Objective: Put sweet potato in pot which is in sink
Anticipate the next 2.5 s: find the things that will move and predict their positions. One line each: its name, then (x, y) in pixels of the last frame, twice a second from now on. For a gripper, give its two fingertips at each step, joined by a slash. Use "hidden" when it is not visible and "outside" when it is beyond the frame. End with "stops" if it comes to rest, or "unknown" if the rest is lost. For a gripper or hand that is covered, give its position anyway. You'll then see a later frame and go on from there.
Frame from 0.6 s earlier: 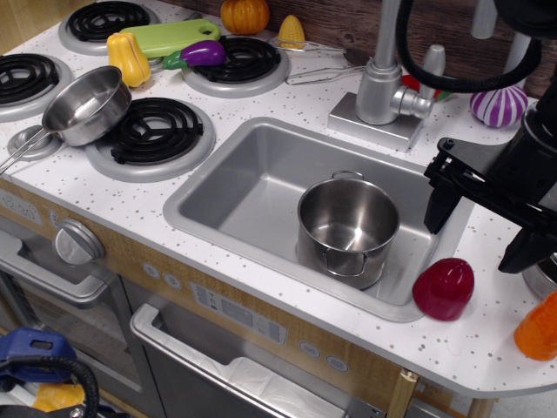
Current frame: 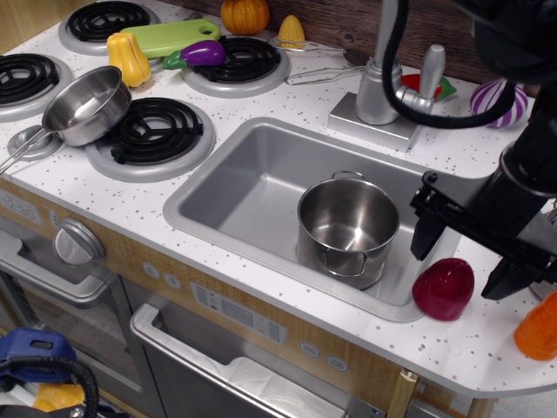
dark red toy sweet potato: (444, 289) (444, 289) (444, 288) (437, 274) (396, 209) (366, 172)
black robot gripper: (418, 259)/(487, 298) (414, 272)/(483, 310) (415, 276)/(479, 310) (408, 265)/(466, 296) (372, 197)/(420, 233) (346, 159)/(389, 196)

